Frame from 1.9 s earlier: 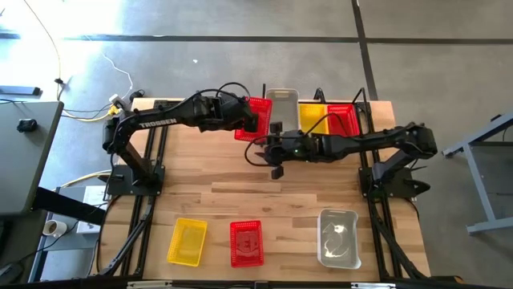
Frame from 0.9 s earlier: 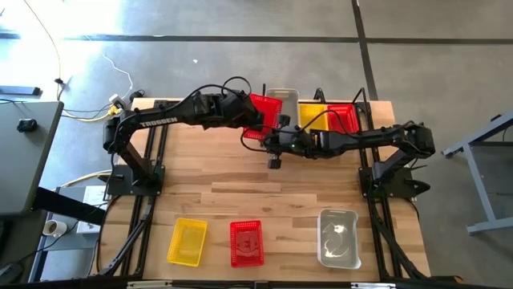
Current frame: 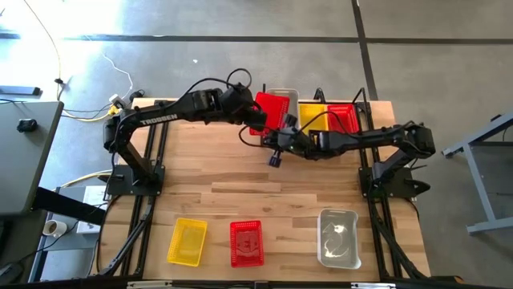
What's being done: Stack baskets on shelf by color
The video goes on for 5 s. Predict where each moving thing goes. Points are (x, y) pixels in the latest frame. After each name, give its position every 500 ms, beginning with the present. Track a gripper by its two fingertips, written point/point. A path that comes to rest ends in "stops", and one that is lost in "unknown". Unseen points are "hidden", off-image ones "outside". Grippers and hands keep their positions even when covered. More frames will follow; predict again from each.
red plastic basket: (269, 114) (279, 108) (298, 109) (317, 110) (337, 111) (341, 114) (345, 117) (343, 118) (342, 120) (342, 121) (342, 124)
robot's left gripper: (256, 118)/(256, 118) (257, 110)/(262, 113) (257, 104)/(260, 108) (255, 100)/(259, 104) (255, 99)/(259, 103) stops
robot's right gripper: (266, 133)/(266, 133) (270, 126)/(270, 126) (279, 136)/(279, 136) (304, 132)/(304, 132) (331, 130)/(331, 130) (344, 132)/(344, 132) (345, 136)/(345, 136) stops

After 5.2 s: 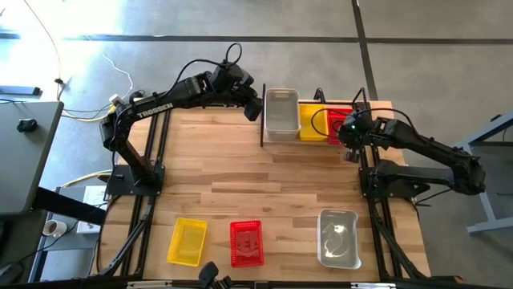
robot's left gripper: (257, 96)/(261, 100) (257, 96)/(261, 100) (257, 96)/(261, 100) (257, 97)/(261, 101) (250, 112)/(253, 117) (252, 126)/(254, 132) (252, 131)/(254, 136) (242, 144)/(245, 149) (243, 155)/(246, 160) stops
robot's right gripper: (343, 139)/(344, 135) (336, 150)/(337, 146) (337, 149)/(338, 145) (337, 147)/(339, 143) (335, 157)/(337, 155) (330, 193)/(333, 191) (337, 212)/(339, 209) (336, 224)/(337, 220) (337, 250)/(336, 243) (345, 274)/(344, 265) (343, 269)/(343, 263)

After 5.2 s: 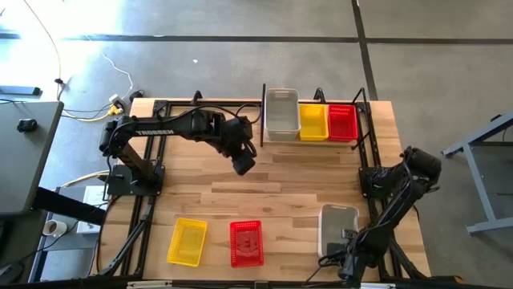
clear plastic container: (338, 233) (327, 213) (309, 172) (299, 118) (294, 95) (287, 101) (285, 105) (286, 104) (285, 107) stops
robot's left gripper: (243, 154)/(246, 159) (241, 139)/(244, 144) (236, 121)/(238, 126) (231, 112)/(234, 117) (231, 113)/(234, 117) (230, 113)/(235, 117) (231, 113)/(235, 117) (231, 113)/(235, 117) (231, 113)/(235, 117) (231, 113)/(235, 117) (229, 118)/(233, 122)
robot's right gripper: (343, 265)/(343, 264) (327, 248)/(327, 248) (304, 205)/(304, 205) (292, 148)/(292, 148) (296, 122)/(296, 122) (291, 129)/(291, 129) (291, 131)/(291, 131) (289, 130)/(289, 130) (288, 131)/(288, 127) (289, 127)/(289, 121) (290, 126)/(291, 120)

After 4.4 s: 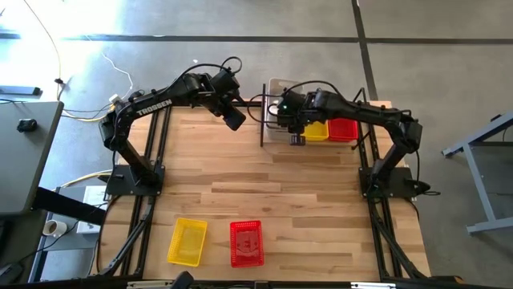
yellow plastic basket: (188, 242) (188, 242) (188, 242) (188, 242) (188, 242) (188, 242) (188, 242) (189, 241) (197, 235) (205, 214) (222, 182)
robot's left gripper: (231, 113)/(235, 117) (231, 114)/(235, 118) (216, 129)/(219, 134) (197, 154)/(201, 159) (180, 188)/(185, 192) (172, 211)/(178, 213) (171, 228)/(177, 230) (173, 234)/(179, 236) (183, 234)/(184, 234) (195, 213)/(195, 213) (208, 176)/(208, 176)
robot's right gripper: (289, 127)/(289, 121) (289, 126)/(290, 121) (285, 126)/(288, 120) (280, 144)/(282, 139) (281, 157)/(283, 152) (281, 166)/(282, 160) (281, 168)/(282, 161) (282, 168)/(282, 162) (283, 180)/(283, 174) (283, 201)/(281, 194) (267, 205)/(264, 199)

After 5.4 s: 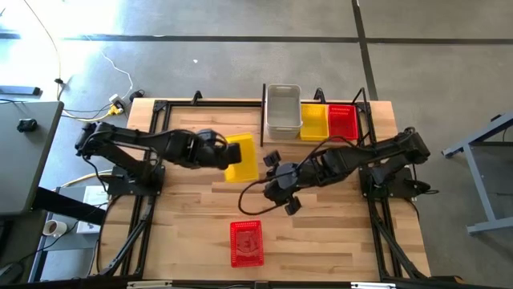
yellow plastic basket: (240, 157) (259, 150) (265, 140) (267, 134) (272, 135) (291, 140) (313, 126) (327, 113) (318, 113) stops
robot's left gripper: (228, 156)/(228, 156) (250, 148)/(250, 148) (254, 139)/(254, 139) (255, 134)/(255, 134) (254, 130)/(257, 132) (255, 130)/(258, 135) stops
robot's right gripper: (264, 191)/(261, 184) (263, 174)/(261, 168) (271, 165)/(269, 159) (271, 153)/(271, 152) (272, 156)/(272, 156) (286, 163)/(286, 163) (307, 146)/(307, 146) (322, 135)/(322, 135) (316, 133)/(316, 133) (317, 131)/(317, 131) (313, 135)/(313, 135)

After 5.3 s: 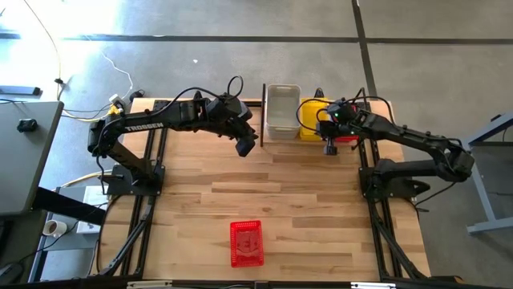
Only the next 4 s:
red plastic basket: (247, 243) (247, 243) (247, 243) (247, 243) (247, 243) (248, 245) (256, 251) stops
robot's left gripper: (255, 132)/(258, 137) (251, 135)/(254, 139) (230, 157)/(234, 161) (223, 181)/(226, 186) (218, 200)/(223, 203) (227, 223)/(233, 225) (233, 233)/(239, 234) (237, 234)/(242, 236) (243, 241)/(249, 243)
robot's right gripper: (314, 133)/(314, 133) (316, 131)/(317, 125) (318, 130)/(320, 124) (305, 150)/(308, 144) (298, 175)/(300, 168) (302, 187)/(302, 180) stops

